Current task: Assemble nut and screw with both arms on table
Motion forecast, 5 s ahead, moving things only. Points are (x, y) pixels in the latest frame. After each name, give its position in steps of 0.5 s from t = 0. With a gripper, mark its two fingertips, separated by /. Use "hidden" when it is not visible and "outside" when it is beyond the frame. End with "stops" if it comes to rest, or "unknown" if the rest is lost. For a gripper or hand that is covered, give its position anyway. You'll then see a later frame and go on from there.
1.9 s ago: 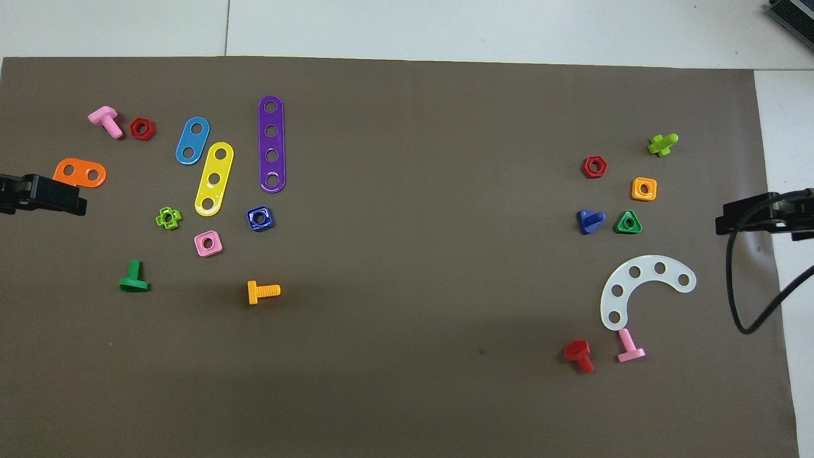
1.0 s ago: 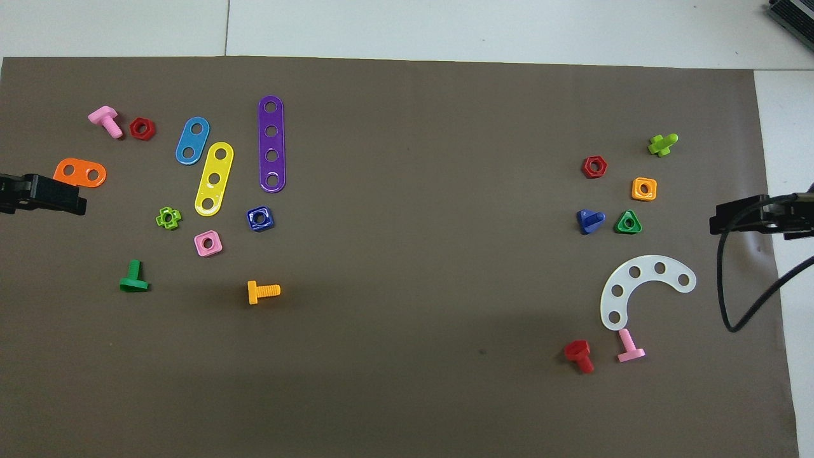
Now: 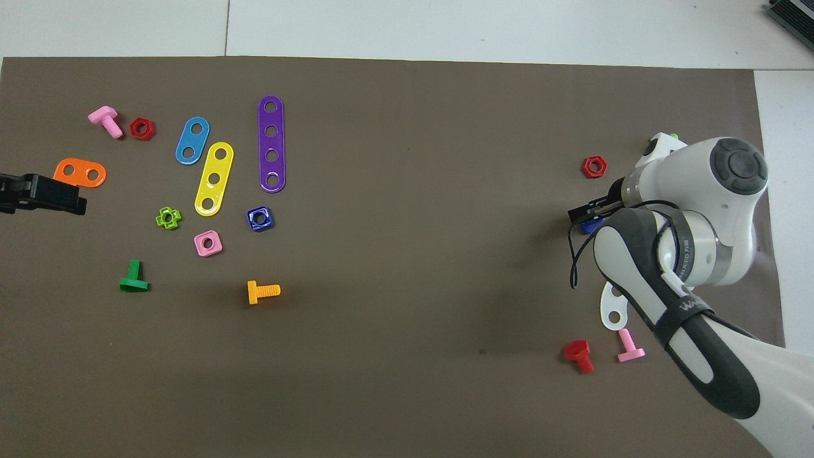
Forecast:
blue triangular-head screw: (590, 221) (590, 221) (590, 221) (589, 221) (590, 213) (535, 205) (476, 205) hidden hidden hidden (396, 229)
robot's left gripper: (76, 205)/(9, 204) (76, 205)/(9, 204) (76, 205)/(9, 204) (75, 205)/(8, 204) (74, 205)/(7, 204) (75, 205)/(7, 204) (103, 205)/(37, 200) (176, 193)/(122, 185) (218, 188)/(170, 193) (251, 194)/(213, 205) (266, 201)/(231, 213)
robot's right gripper: (616, 202)/(575, 216) (604, 215)/(586, 222) (603, 213)/(585, 220) (602, 214)/(586, 221) (599, 217)/(591, 220) (568, 185)/(558, 187) (447, 207)/(437, 207) (403, 232)/(394, 232) (402, 234)/(392, 233) (403, 228)/(393, 228) (428, 216)/(387, 212)

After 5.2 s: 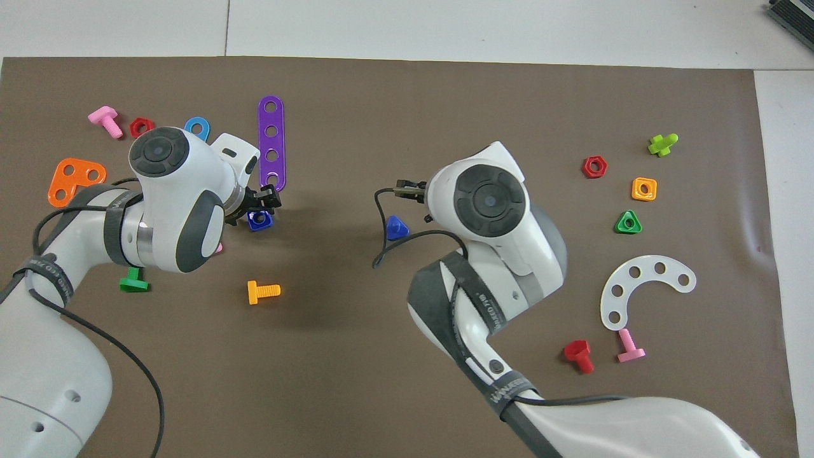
blue square nut: (259, 219) (259, 219) (259, 219) (259, 219) (262, 218) (301, 211) (340, 203) hidden hidden hidden hidden
robot's left gripper: (269, 206)/(233, 217) (273, 214)/(241, 223) (272, 217)/(244, 225) (273, 218)/(247, 225) (272, 219)/(251, 225) (272, 214)/(251, 220) (322, 191)/(299, 195) (398, 214)/(375, 215) (405, 220)/(382, 220) (408, 223)/(385, 224) (408, 228)/(385, 228)
robot's right gripper: (458, 202)/(410, 194) (615, 174)/(559, 165) (738, 211)/(674, 202) outside/(743, 214) (811, 225)/(736, 218) (791, 227)/(717, 223) (788, 227)/(714, 224) (787, 227)/(713, 224) (787, 227)/(713, 224) (777, 222)/(705, 218) (778, 219)/(707, 215)

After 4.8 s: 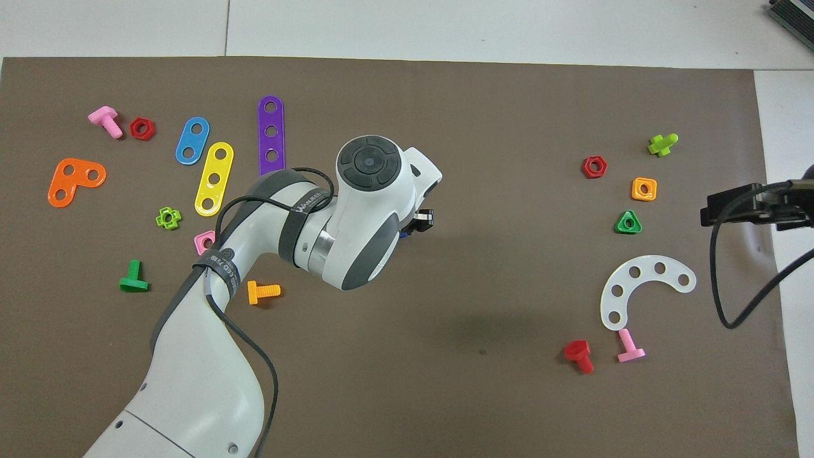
robot's left gripper: (407, 226)/(384, 226) (408, 230)/(385, 230) (405, 233)/(383, 232) (405, 237)/(383, 236) (414, 231)/(371, 229) (366, 184)/(321, 188) (229, 145)/(185, 142) (145, 168)/(97, 162) (112, 204)/(58, 196) (87, 212)/(22, 207) (81, 209)/(10, 205)

